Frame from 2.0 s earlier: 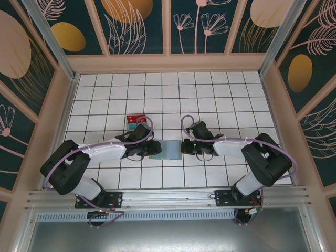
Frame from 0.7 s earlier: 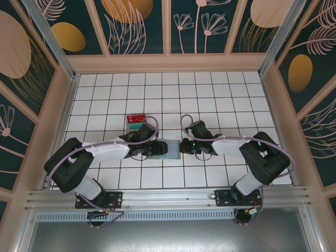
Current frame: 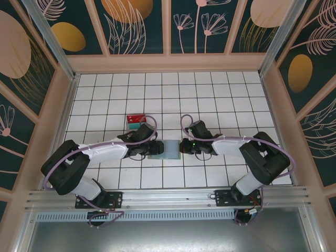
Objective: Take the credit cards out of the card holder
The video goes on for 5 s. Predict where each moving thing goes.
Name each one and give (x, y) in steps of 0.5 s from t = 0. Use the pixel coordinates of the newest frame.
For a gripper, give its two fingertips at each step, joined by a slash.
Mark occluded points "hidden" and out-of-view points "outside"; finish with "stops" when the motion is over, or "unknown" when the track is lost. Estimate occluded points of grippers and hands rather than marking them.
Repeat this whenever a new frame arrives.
robot's left gripper: (155, 149)/(163, 149) (156, 149)/(162, 149) (158, 151)/(162, 150) (159, 151)/(163, 151) (159, 151)/(163, 151) (151, 148)/(157, 148) (150, 150)/(157, 149) (149, 149)/(156, 148) (150, 150)/(158, 149) (155, 150)/(164, 149) (157, 150)/(165, 149)
robot's right gripper: (179, 148)/(179, 148) (178, 145)/(178, 145) (175, 148)/(175, 148) (171, 148)/(171, 148) (170, 146)/(170, 146) (176, 150)/(176, 150) stops

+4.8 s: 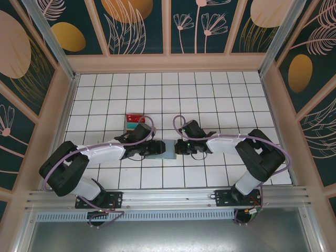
robot's left gripper: (157, 150)/(165, 149) (150, 148)/(160, 147) (150, 151)/(158, 150) (153, 151)/(162, 150) (156, 151)/(165, 150) (160, 149)/(168, 148) (159, 147)/(167, 146) (151, 149)/(160, 147) (148, 150)/(157, 148) (148, 151)/(157, 150) (152, 151)/(160, 149)

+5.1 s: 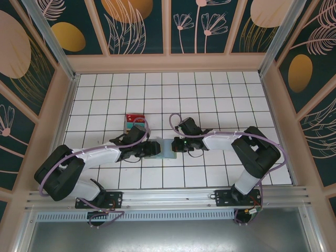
green card holder: (160, 149) (160, 149) (160, 149) (160, 149) (160, 149) (160, 149) (163, 149) (165, 149) (168, 148) stops
teal credit card: (154, 149) (154, 149) (154, 149) (154, 149) (154, 149) (154, 149) (157, 149) (159, 148) (163, 148) stops
robot's left gripper: (152, 151)/(161, 150) (154, 151)/(168, 149) (153, 150)/(167, 148) (149, 148)/(164, 147) (150, 149)/(165, 148) (153, 149)/(168, 148) (158, 149)/(171, 147) (166, 148)/(177, 146) (168, 147)/(179, 146) (176, 144)/(185, 143) (157, 143)/(158, 143)
robot's right gripper: (172, 148)/(172, 148) (172, 148)/(172, 148) (172, 148)/(172, 148) (172, 148)/(172, 148) (172, 148)/(172, 148) (172, 148)/(172, 148) (172, 147)/(172, 147) (177, 146)/(177, 146) (181, 145)/(181, 145) (185, 141)/(186, 141) (175, 139)/(176, 139)

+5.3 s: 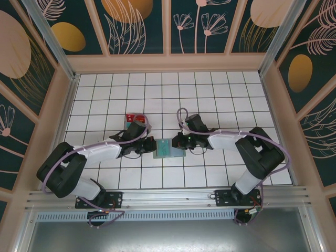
teal credit card: (163, 148) (163, 148) (163, 148) (163, 148) (164, 148) (164, 148) (164, 148) (165, 148) (169, 147) (171, 147) (179, 140)
robot's right gripper: (171, 144)/(171, 144) (168, 146)/(169, 147) (167, 148)/(169, 148) (168, 148)/(168, 148) (172, 148)/(172, 148) (169, 144)/(171, 144) (167, 145)/(169, 146) (169, 146)/(169, 146) (170, 144)/(172, 145) (172, 145)/(172, 145) (183, 138)/(183, 138)

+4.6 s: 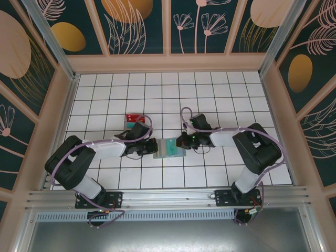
teal credit card: (172, 147) (181, 139) (175, 127) (170, 125) (170, 125) (158, 123) hidden hidden hidden (135, 126) (136, 126)
robot's left gripper: (157, 149)/(158, 149) (156, 147)/(159, 147) (162, 129)/(166, 127) (166, 128)/(168, 126) (167, 126)/(167, 126) (157, 123)/(157, 123) (137, 123)/(137, 124) (133, 128)/(133, 128) (135, 127)/(135, 127) (135, 128)/(136, 129) (133, 121)/(135, 126)
robot's right gripper: (175, 144)/(175, 144) (184, 136)/(184, 136) (179, 124)/(179, 124) (176, 121)/(176, 121) (175, 123)/(175, 123) (172, 124)/(180, 127) (172, 124)/(181, 127) (173, 123)/(182, 126) stops

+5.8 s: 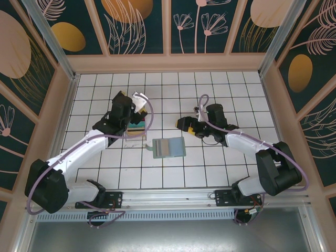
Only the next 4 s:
robot's left gripper: (126, 95)/(142, 108) (136, 105)/(143, 105) (154, 136)/(158, 135) (158, 147)/(164, 145) (157, 149)/(162, 148) (158, 150)/(164, 149) (161, 150)/(169, 148) (160, 148)/(168, 147) (156, 149)/(164, 147)
robot's right gripper: (176, 125)/(186, 128) (178, 140)/(180, 140) (182, 146)/(182, 146) stops

